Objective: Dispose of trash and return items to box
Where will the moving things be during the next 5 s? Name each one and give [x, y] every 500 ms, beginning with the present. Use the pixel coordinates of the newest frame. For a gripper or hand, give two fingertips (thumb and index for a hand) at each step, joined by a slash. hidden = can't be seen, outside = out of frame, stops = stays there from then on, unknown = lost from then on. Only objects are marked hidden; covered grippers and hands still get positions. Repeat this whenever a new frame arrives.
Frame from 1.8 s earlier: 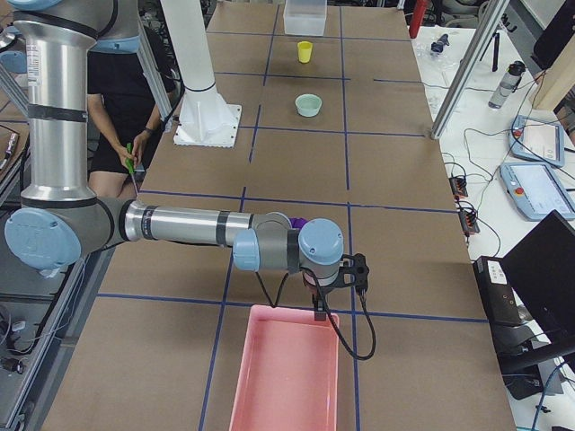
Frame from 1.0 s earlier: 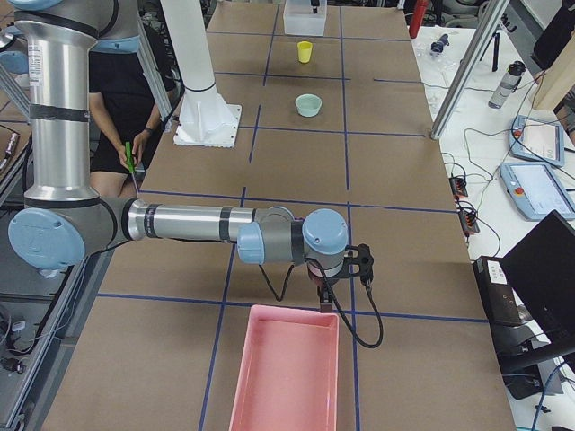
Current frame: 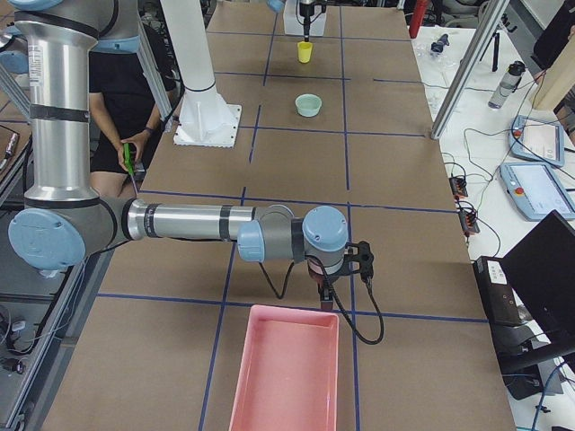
yellow cup: [305, 52] [305, 52] [305, 52] [307, 47] [314, 33] [323, 14] hidden hidden hidden hidden hidden
hand on the right: [123, 141]/[136, 161] [123, 141]/[136, 161] [123, 141]/[136, 161] [123, 141]/[136, 161] [125, 143]/[136, 162] [129, 146]/[136, 162] [140, 147]/[141, 159] [149, 148]/[145, 157] [151, 146]/[149, 155] [149, 150]/[147, 158] [145, 154]/[143, 162]
robot's left gripper: [306, 39]/[305, 46] [305, 44]/[304, 50] [303, 50]/[302, 53] [304, 50]/[304, 50] [310, 37]/[310, 37] [323, 12]/[323, 12] outside outside outside outside outside
robot's right gripper: [324, 270]/[326, 303] [324, 270]/[326, 303] [323, 269]/[326, 301] [323, 260]/[326, 292] [324, 234]/[324, 263] [313, 221]/[313, 247] [299, 217]/[301, 240] [289, 216]/[292, 238] [283, 223]/[286, 244] [282, 231]/[284, 244] [286, 231]/[287, 232]

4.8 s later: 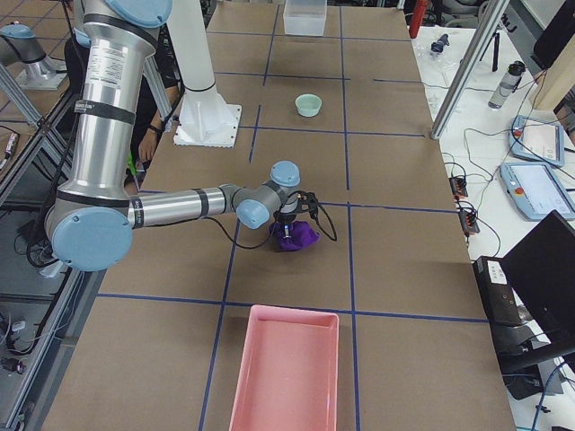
yellow cup: hidden hidden hidden [311, 3] [310, 8] [308, 14] stops
purple cloth: [295, 236] [304, 220] [313, 204] [322, 188] [325, 187] [328, 186] [329, 196] [326, 235] [314, 278] [298, 324] [283, 369]
robot's left gripper: outside outside outside outside/[311, 0] [307, 14]/[307, 14] [308, 14]/[306, 17] outside/[312, 1] outside outside/[325, 1] [318, 20]/[318, 24] [311, 34]/[311, 38]
robot's right gripper: [284, 234]/[285, 238] [292, 220]/[292, 222] [302, 198]/[302, 200] [309, 183]/[309, 186] [313, 177]/[313, 180] [317, 178]/[317, 181] [317, 184]/[317, 186] [314, 225]/[315, 227] [294, 288]/[295, 291] [279, 346]/[280, 349] [279, 355]/[281, 369]

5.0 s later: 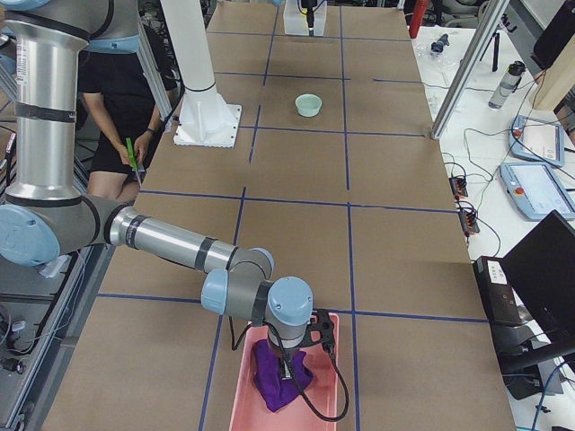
mint green bowl: [308, 105] [308, 105] [308, 105] [308, 105] [308, 105] [313, 96] [320, 81] [327, 66] [334, 43] [340, 17] [332, 12]
robot's left gripper: [310, 36]/[310, 40] [304, 57]/[305, 62] [302, 77]/[304, 84] [302, 89]/[304, 98] [301, 97]/[304, 105] [300, 102]/[301, 106] [305, 98]/[305, 98] [320, 68]/[320, 69] [333, 43]/[333, 43] [339, 15]/[339, 15] outside
robot's right gripper: [280, 352]/[282, 369] [302, 316]/[303, 352] [311, 299]/[313, 334] [312, 291]/[313, 325] [313, 290]/[314, 324] [313, 289]/[315, 323] [314, 288]/[316, 322] [316, 283]/[318, 317] [320, 262]/[321, 294] stops

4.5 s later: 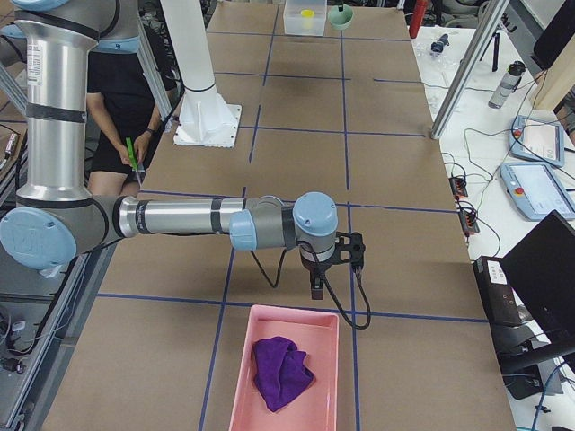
mint green bowl: [340, 17] [332, 12] [325, 6] [318, 1] [313, 6] [309, 11] stops
robot's left gripper: [339, 15]/[339, 15] outside outside outside outside outside outside outside outside/[322, 1] outside/[317, 2] outside/[316, 2]

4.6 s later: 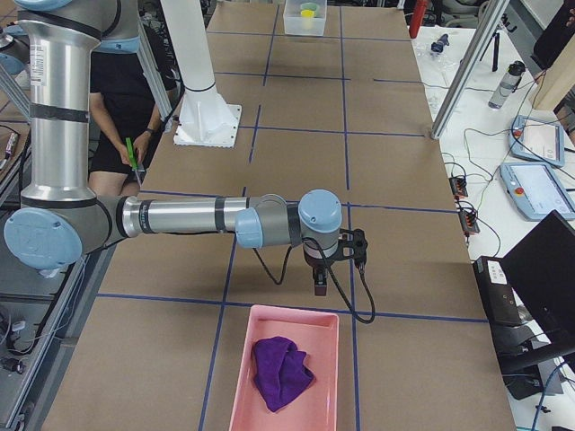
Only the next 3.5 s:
robot's right gripper: [320, 259]/[320, 290] [319, 260]/[320, 291] [319, 260]/[319, 291] [318, 264]/[318, 295] [317, 269]/[315, 300] stops

